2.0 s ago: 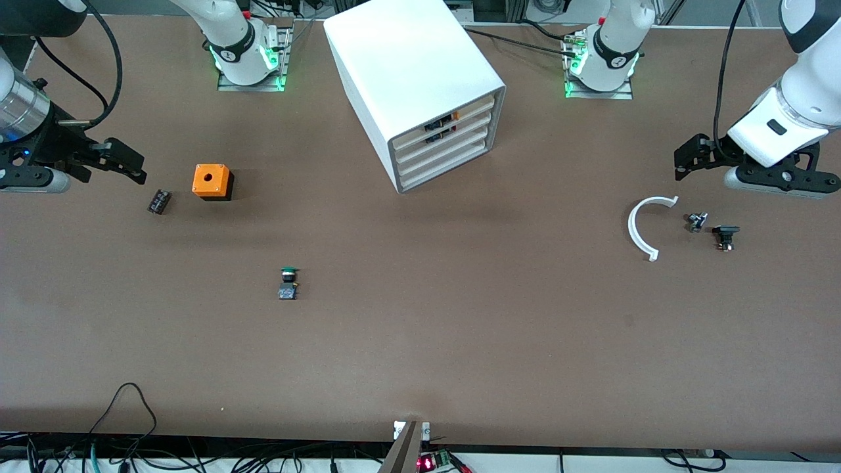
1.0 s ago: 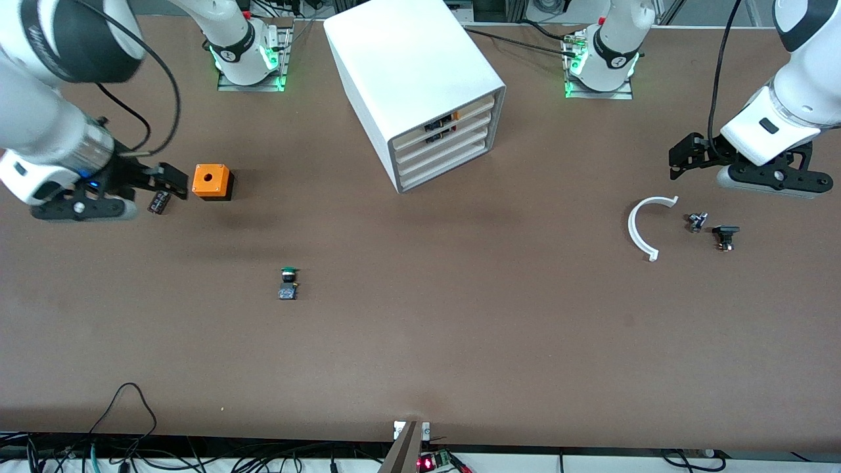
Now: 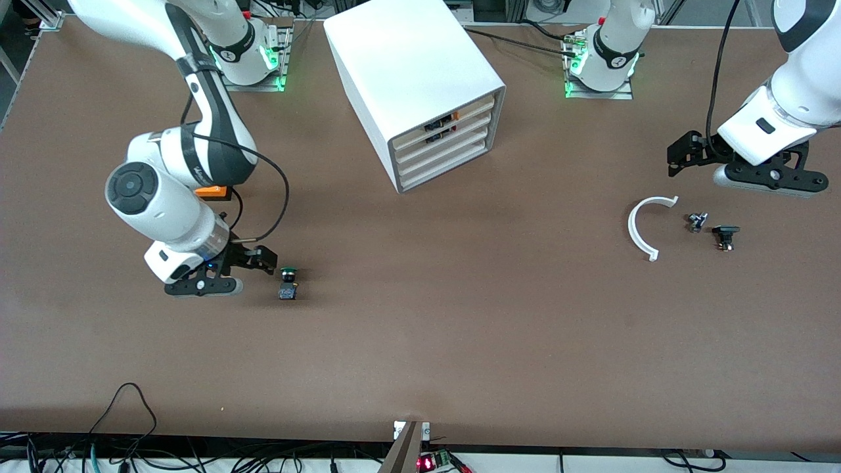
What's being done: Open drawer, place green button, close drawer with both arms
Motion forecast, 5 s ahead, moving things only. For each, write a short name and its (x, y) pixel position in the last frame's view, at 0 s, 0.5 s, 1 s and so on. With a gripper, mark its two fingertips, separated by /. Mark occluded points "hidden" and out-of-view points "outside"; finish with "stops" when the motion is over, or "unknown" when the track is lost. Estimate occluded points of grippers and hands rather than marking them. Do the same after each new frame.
green push button: (288, 282) (288, 282) (288, 282) (288, 282) (288, 282) (291, 278) (294, 273) (302, 268) (325, 262) (357, 257) (403, 241)
white drawer: (430, 127) (430, 127) (430, 127) (430, 127) (430, 127) (430, 127) (430, 127) (430, 127) (432, 131) (443, 148) (459, 175)
robot's left gripper: (671, 171)/(723, 179) (630, 153)/(672, 166) (571, 151)/(596, 175) (509, 161)/(515, 186) (480, 154)/(481, 170) (474, 156)/(474, 169) (454, 145)/(454, 157) (451, 141)/(451, 143) (453, 146)/(453, 148) (469, 171)/(469, 173) (489, 199)/(490, 201)
robot's right gripper: (229, 273)/(269, 271) (253, 292)/(290, 291) (265, 294)/(300, 292) (274, 297)/(301, 296) (281, 299)/(296, 298) (281, 298)/(296, 297) (278, 290)/(294, 291) (287, 280)/(302, 285) (310, 273)/(325, 282) (337, 267)/(350, 279) (383, 250)/(394, 263)

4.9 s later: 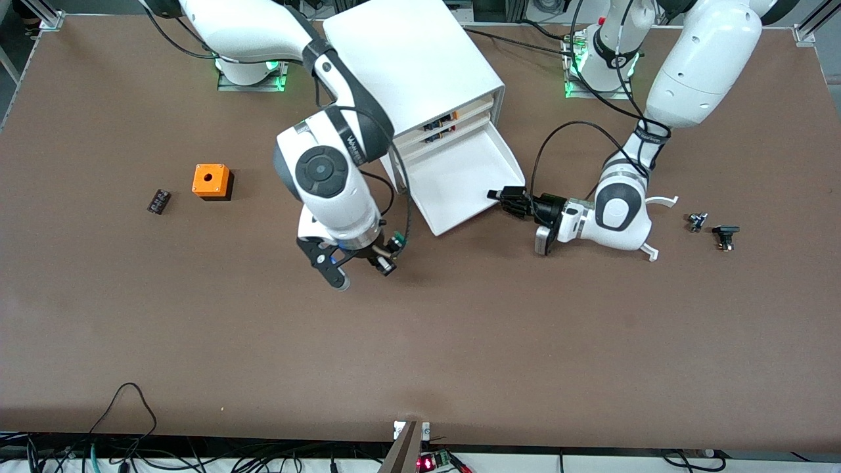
green push button: (390, 248) (437, 221) (450, 216) (463, 213) stops
robot's left gripper: (487, 195)/(487, 196) (490, 206)/(491, 208) (503, 214)/(508, 224) (546, 215)/(568, 227) (610, 212)/(651, 222) (666, 207)/(718, 215) (671, 210)/(724, 213) (628, 207)/(673, 197) (529, 236)/(565, 221) (488, 244)/(519, 230) (478, 239)/(508, 225)
robot's right gripper: (372, 256)/(383, 269) (417, 229)/(427, 242) (444, 216)/(453, 228) (452, 211)/(459, 224) (450, 206)/(462, 231) (439, 221)/(454, 253) (378, 242)/(402, 273) (304, 266)/(339, 288) (239, 276)/(279, 289) (184, 265)/(228, 271) (147, 233)/(192, 238)

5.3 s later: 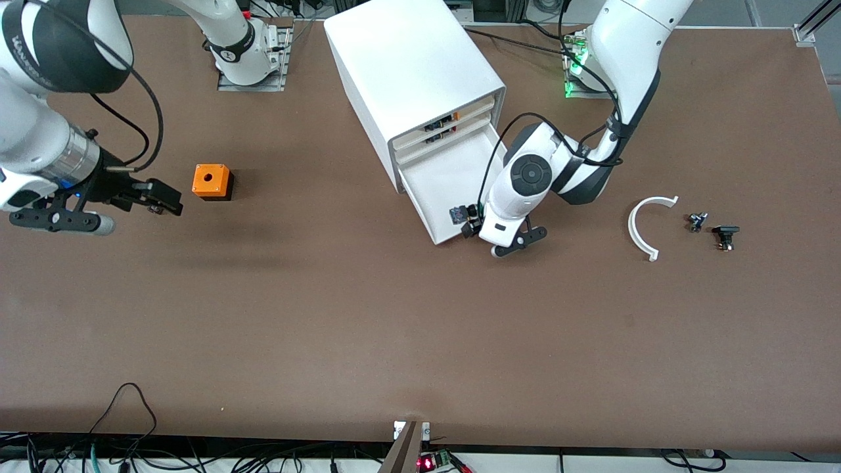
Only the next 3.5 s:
green push button: (467, 213) (448, 178) (436, 159) hidden hidden hidden (432, 151) (432, 151)
white drawer: (461, 180) (442, 148) (431, 130) stops
robot's left gripper: (471, 233)/(501, 219) (449, 202)/(480, 191) (430, 175)/(461, 166) (426, 171)/(458, 161) (437, 183)/(470, 173) (516, 201)/(559, 196) (609, 201)/(659, 204) (693, 180)/(746, 192)
robot's right gripper: (132, 207)/(178, 211) (118, 185)/(166, 189) (111, 176)/(159, 181) (104, 167)/(154, 172) (103, 166)/(153, 168) (90, 165)/(143, 168) (95, 173)/(147, 176) (96, 177)/(149, 179)

